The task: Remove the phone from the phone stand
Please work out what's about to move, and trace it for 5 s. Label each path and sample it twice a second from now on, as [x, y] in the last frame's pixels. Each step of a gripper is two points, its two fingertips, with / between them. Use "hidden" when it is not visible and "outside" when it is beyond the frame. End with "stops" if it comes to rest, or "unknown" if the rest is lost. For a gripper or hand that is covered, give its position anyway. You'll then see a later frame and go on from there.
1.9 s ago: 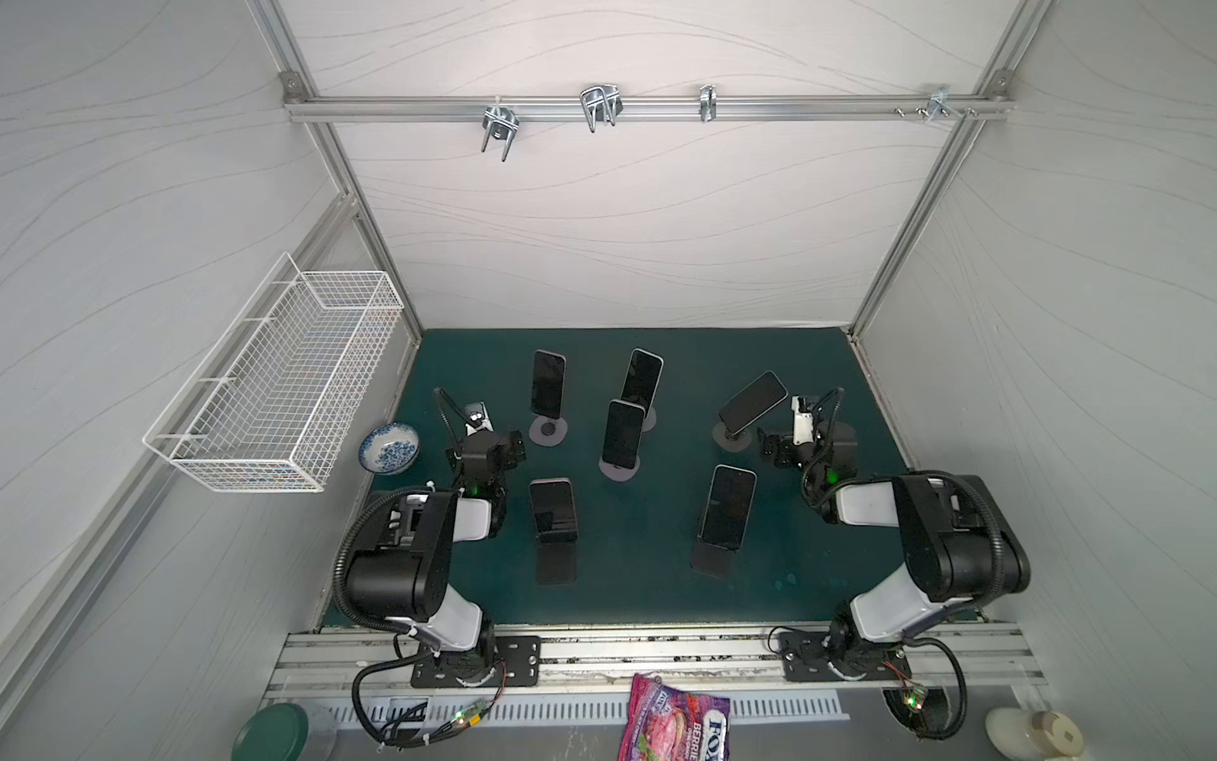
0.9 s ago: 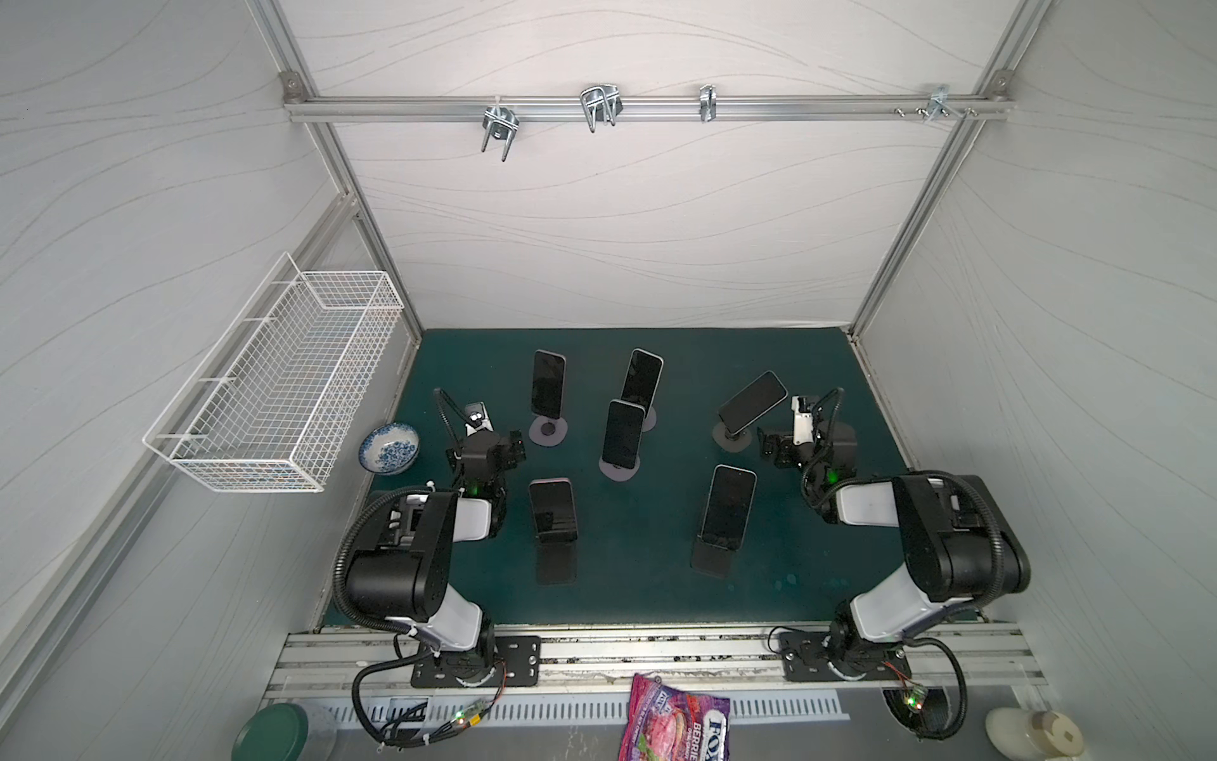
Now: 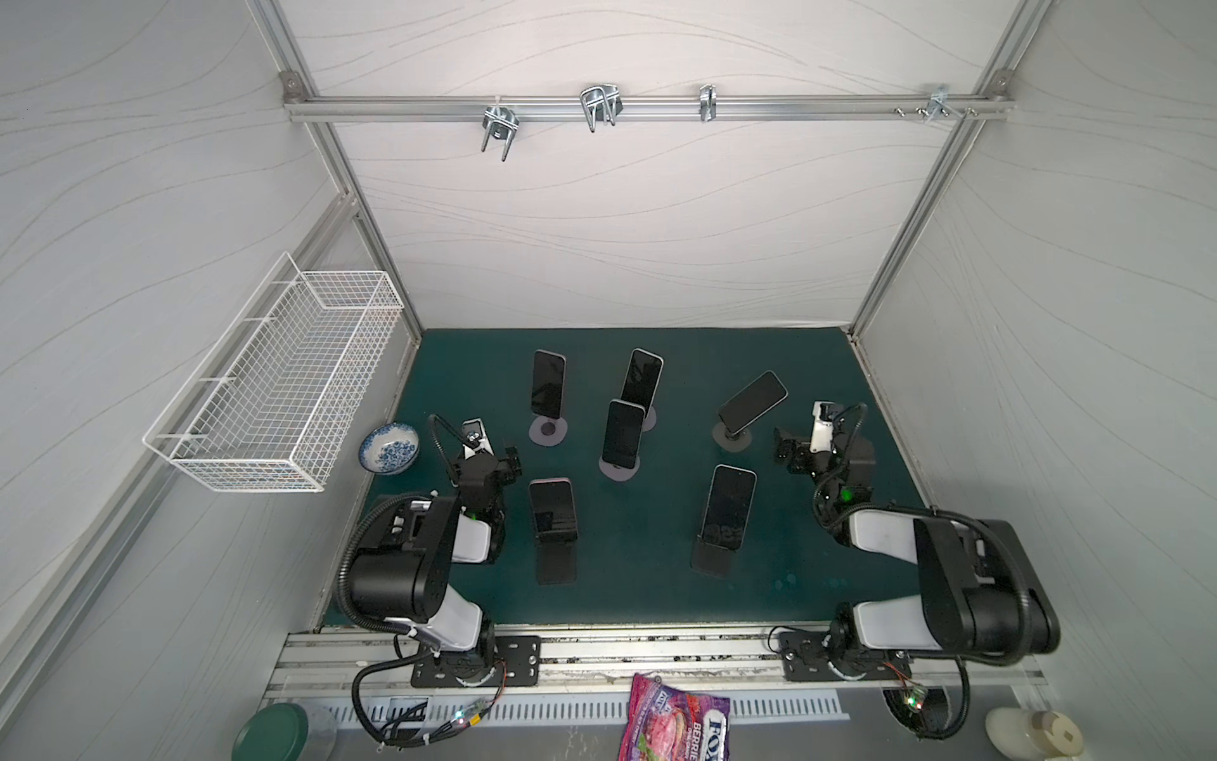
left gripper: [512, 449]/[517, 468] [500, 417]/[513, 443] [489, 367]/[504, 396] [573, 362]/[571, 391] [619, 409]/[606, 436] [637, 457]/[617, 481] [623, 495]/[600, 512] [620, 521]/[592, 535] [624, 537]/[593, 551] [638, 538]/[603, 556] [642, 538]/[606, 557]
right gripper: [776, 430]/[778, 457] [801, 424]/[797, 451] [827, 426]/[818, 457] [817, 441]/[814, 468] [789, 449]/[789, 473] [763, 462]/[764, 487] [746, 484]/[745, 514] [735, 495]/[733, 528] [727, 498]/[726, 532] [718, 496]/[724, 530] [715, 491]/[730, 524]

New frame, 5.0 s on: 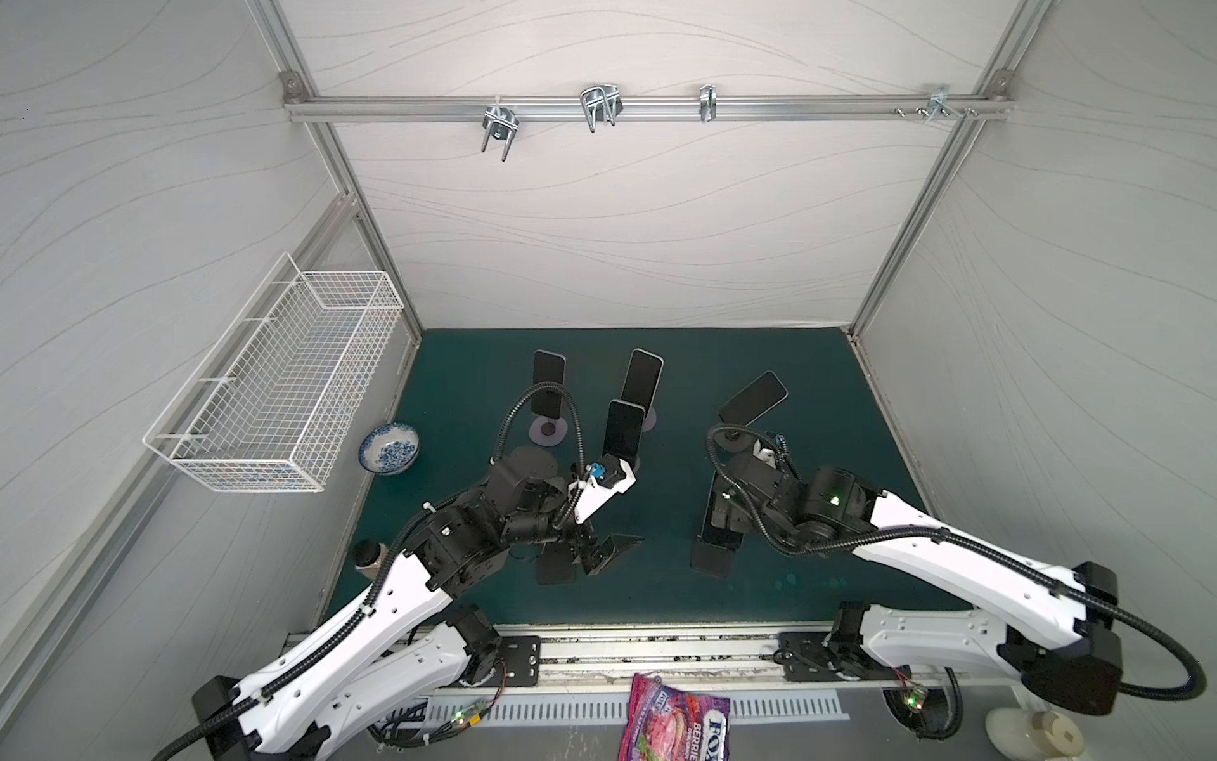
right gripper: [715, 491]/[730, 523] [706, 488]/[738, 515] [696, 483]/[745, 504] stops

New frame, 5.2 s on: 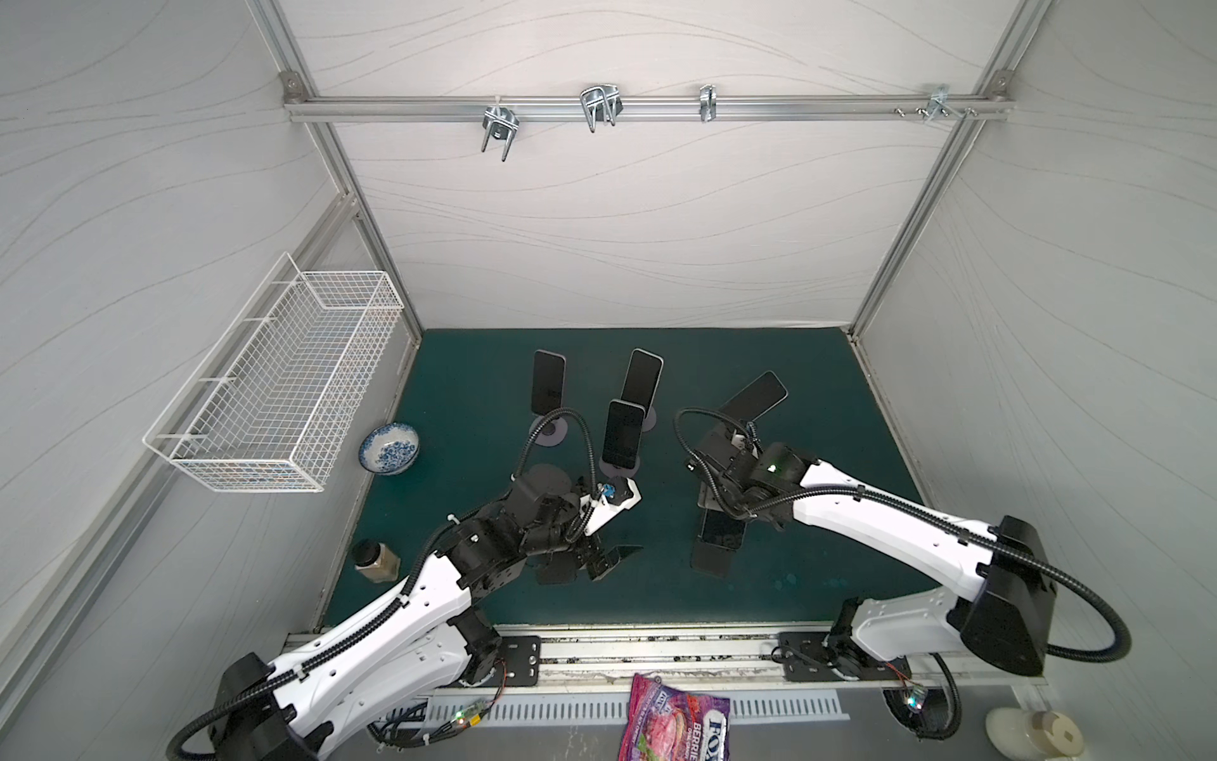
black smartphone with light rim: [728, 506] [728, 506] [728, 503] [726, 501] [729, 497] [745, 493] [789, 498] [811, 500] [814, 500] [814, 482] [812, 474]
left gripper: [645, 546]/[607, 563] [645, 546]/[607, 563] [645, 544]/[608, 561] [649, 534]/[613, 552] [658, 518]/[622, 538] [671, 500]/[637, 523] [713, 487]/[679, 510] [750, 470]/[720, 493] [774, 468]/[747, 485] [785, 466]/[762, 482] [795, 465]/[774, 480]
right gripper: [705, 489]/[751, 498] [706, 487]/[751, 496] [708, 483]/[751, 490] [707, 476]/[749, 483] [712, 469]/[752, 476] [732, 466]/[770, 474] [772, 470]/[814, 479] [795, 472]/[837, 484] [799, 474]/[839, 487] [801, 457]/[839, 470] [799, 449]/[837, 462]

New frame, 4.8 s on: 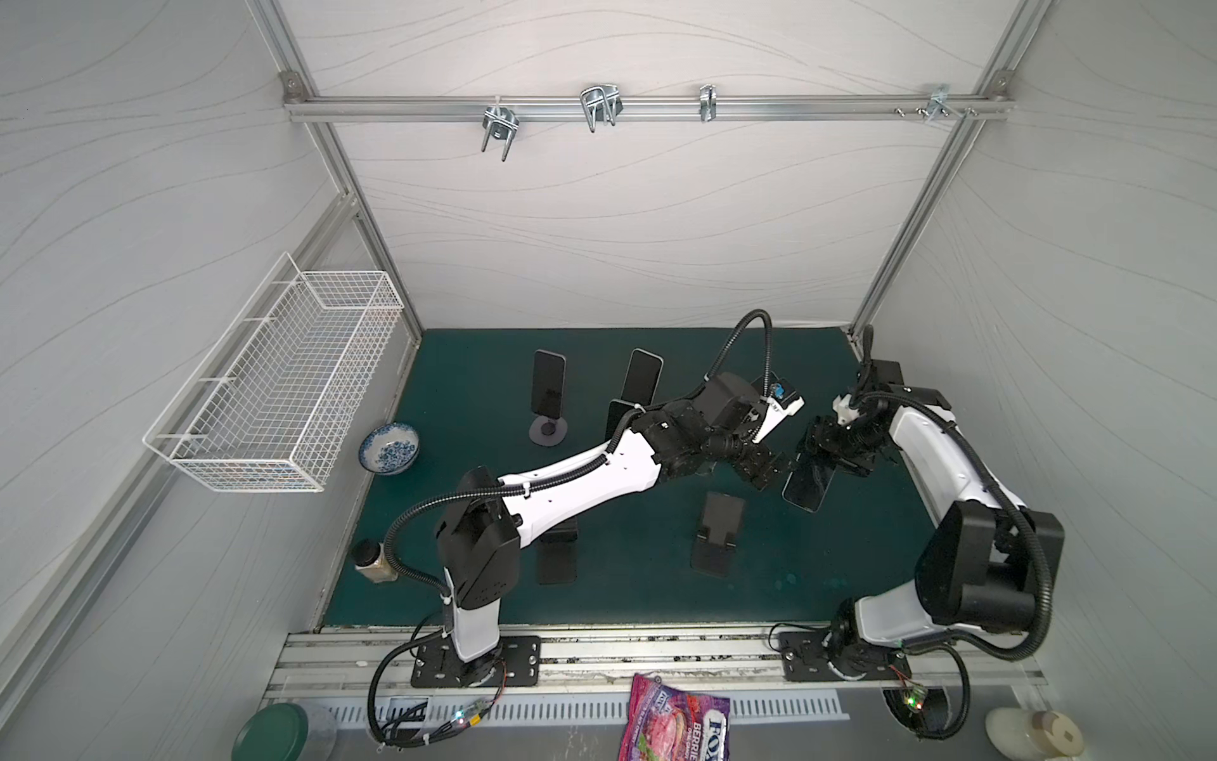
black smartphone with light rim: [812, 474] [812, 474] [818, 477] [830, 470] stops
left gripper: [789, 464]/[768, 479] [804, 466]/[784, 481] [812, 470]/[791, 487] [812, 468]/[793, 483] [807, 468]/[787, 486] [802, 468]/[781, 487] [796, 471]/[775, 490] [790, 472]/[769, 492] [788, 462]/[767, 484] [766, 452]/[745, 477] [698, 454]/[680, 486]
right gripper: [799, 449]/[837, 462] [801, 449]/[839, 462] [807, 452]/[845, 466] [818, 445]/[854, 458] [827, 442]/[862, 455] [831, 443]/[866, 456] [828, 446]/[864, 460] [826, 437]/[864, 453] [828, 423]/[861, 438] [807, 407]/[832, 420] [780, 389]/[796, 406]

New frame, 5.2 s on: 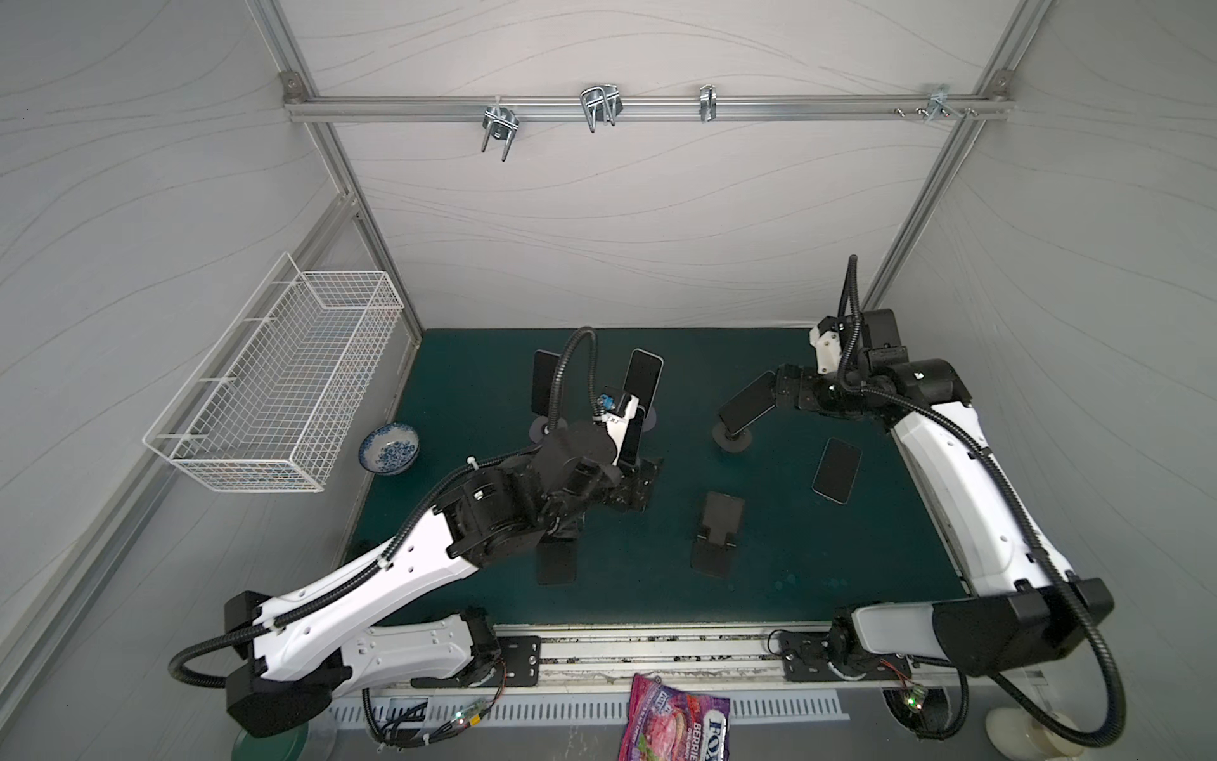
left gripper: [664, 459]/[646, 495] [590, 481]/[582, 521] [567, 495]/[560, 539] [549, 502]/[544, 550] [544, 501]/[538, 548] [548, 508]/[544, 556] [553, 514]/[549, 564] [561, 515]/[557, 562] [566, 512]/[562, 555] [570, 510]/[566, 551] [571, 505]/[572, 542]
right gripper: [772, 380]/[784, 401] [707, 401]/[724, 430] [666, 435]/[690, 464] [651, 455]/[680, 484] [637, 466]/[664, 496] [635, 465]/[662, 496] stops

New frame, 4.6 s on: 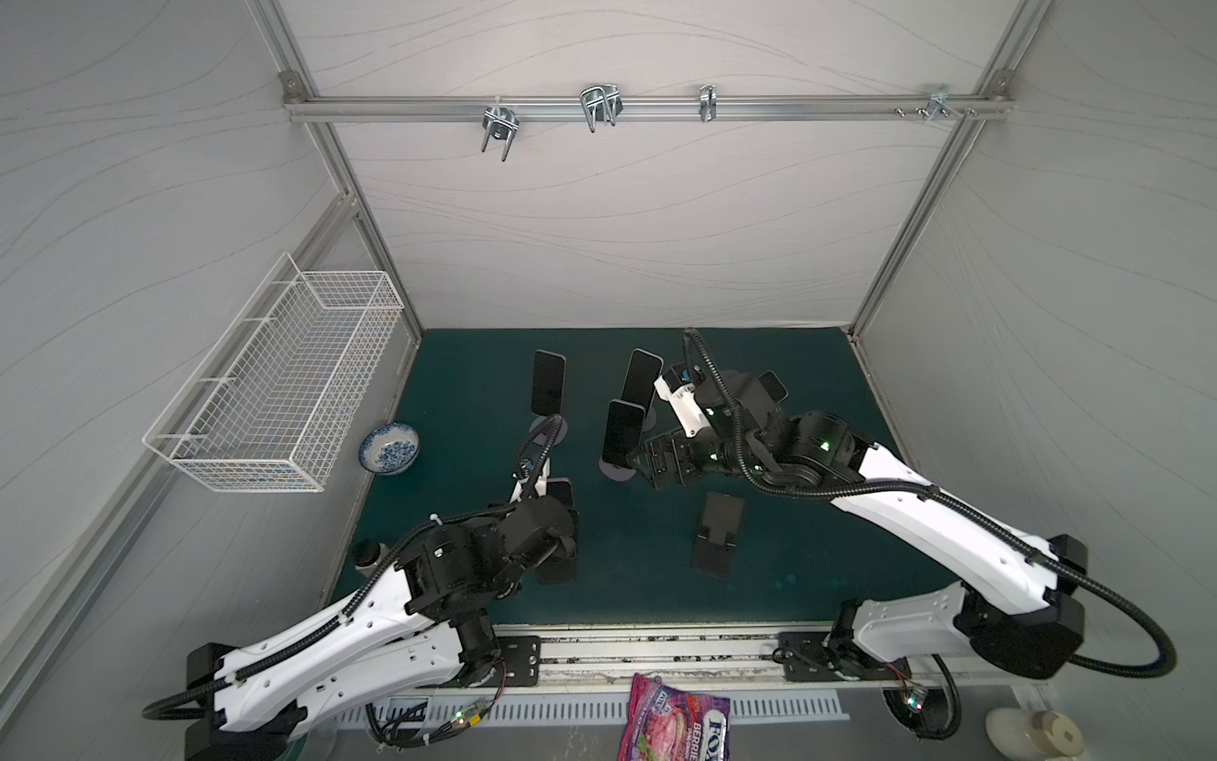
left gripper: [571, 510]/[567, 550] [571, 504]/[573, 540] [571, 497]/[579, 530] [571, 491]/[586, 519] [560, 489]/[586, 514] [550, 491]/[585, 511] [541, 494]/[582, 508] [535, 497]/[578, 503] stops

